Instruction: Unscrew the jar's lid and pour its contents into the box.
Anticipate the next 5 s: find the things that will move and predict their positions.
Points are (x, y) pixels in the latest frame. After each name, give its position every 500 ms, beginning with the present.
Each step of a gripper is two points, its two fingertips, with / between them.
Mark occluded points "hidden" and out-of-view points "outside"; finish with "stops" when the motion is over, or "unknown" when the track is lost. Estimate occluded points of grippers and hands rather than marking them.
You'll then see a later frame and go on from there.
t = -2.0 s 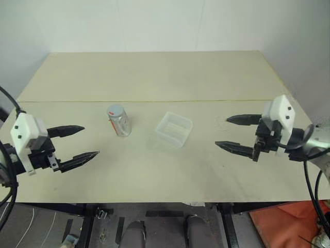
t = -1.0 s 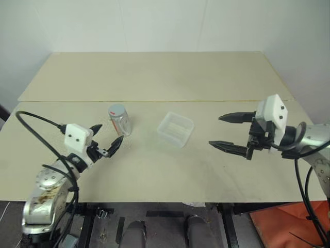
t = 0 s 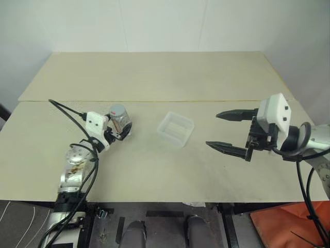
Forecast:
silver can-shaped jar: (121, 122) (121, 123) (127, 121) (141, 115) (152, 117) (162, 118) (160, 128) (153, 125) (148, 118) (149, 120) (150, 122)
gray lid with red mark: (117, 111) (118, 111) (124, 109) (138, 99) (151, 100) (161, 101) (159, 112) (152, 110) (146, 102) (147, 105) (149, 106)
left gripper: (112, 114)/(132, 122) (114, 113)/(137, 120) (125, 111)/(140, 117) (153, 105)/(158, 117) (164, 109)/(169, 120) (173, 111)/(178, 122) (171, 123)/(175, 136) (167, 120)/(169, 133) (163, 110)/(164, 123) (163, 113)/(165, 126) (163, 114)/(165, 128)
right gripper: (216, 116)/(205, 142) (213, 118)/(204, 146) (212, 113)/(202, 140) (195, 95)/(184, 120) (175, 92)/(164, 112) (158, 90)/(147, 105) (152, 101)/(151, 121) (160, 98)/(158, 121) (166, 86)/(156, 109) (150, 86)/(136, 108) (148, 90)/(134, 111)

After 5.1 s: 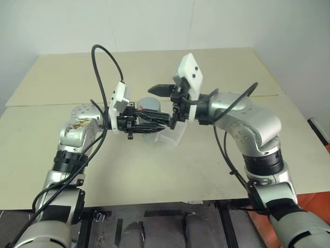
right gripper: (147, 91)/(134, 112) (156, 87)/(143, 109) (160, 81)/(147, 103) (147, 86)/(133, 108) (146, 88)/(131, 110) (156, 86)/(142, 107) (181, 77)/(166, 96) (179, 75)/(163, 94) (152, 84)/(137, 107) (146, 90)/(132, 110) (151, 90)/(137, 111)

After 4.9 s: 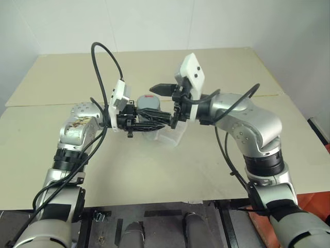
silver can-shaped jar: (150, 120) (148, 121) (146, 121) (147, 121) (147, 121) (148, 122) (148, 123) (146, 123) (139, 116) (138, 101) (155, 93)
gray lid with red mark: (148, 104) (146, 104) (144, 105) (145, 105) (146, 106) (146, 106) (147, 107) (167, 105) (204, 117) (215, 141) (218, 143)
left gripper: (164, 113)/(166, 126) (162, 114)/(163, 126) (160, 114)/(162, 126) (161, 114)/(162, 127) (162, 115)/(163, 127) (162, 115)/(163, 128) (163, 115)/(164, 128) (159, 116)/(161, 129) (149, 109)/(154, 120) (143, 98)/(149, 96) (161, 96)/(165, 84)
right gripper: (149, 89)/(136, 111) (158, 90)/(145, 111) (166, 89)/(153, 109) (173, 89)/(159, 109) (158, 92)/(145, 114) (148, 96)/(135, 118) (146, 96)/(133, 116) (166, 96)/(155, 108) (202, 111)/(193, 118) (214, 130)/(203, 137) (212, 118)/(197, 130)

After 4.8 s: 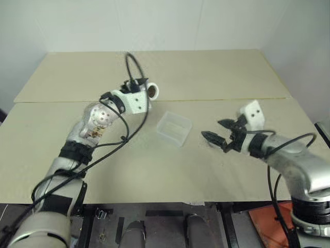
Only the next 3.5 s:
silver can-shaped jar: (143, 93) (174, 93) (173, 90) (149, 102) (132, 116) (131, 117) stops
gray lid with red mark: (216, 142) (223, 144) (223, 144) (219, 143) (216, 142) stops
left gripper: (146, 96)/(148, 79) (183, 97)/(189, 93) (181, 94)/(188, 89) (150, 100)/(162, 101) (127, 109)/(143, 114) (115, 113)/(130, 125) (102, 118)/(116, 136) (91, 114)/(103, 136)
right gripper: (217, 121)/(201, 132) (205, 113)/(191, 127) (205, 115)/(190, 129) (211, 115)/(197, 130) (216, 115)/(203, 132) (218, 119)/(205, 136) (219, 122)/(207, 140) (218, 122)/(206, 142)

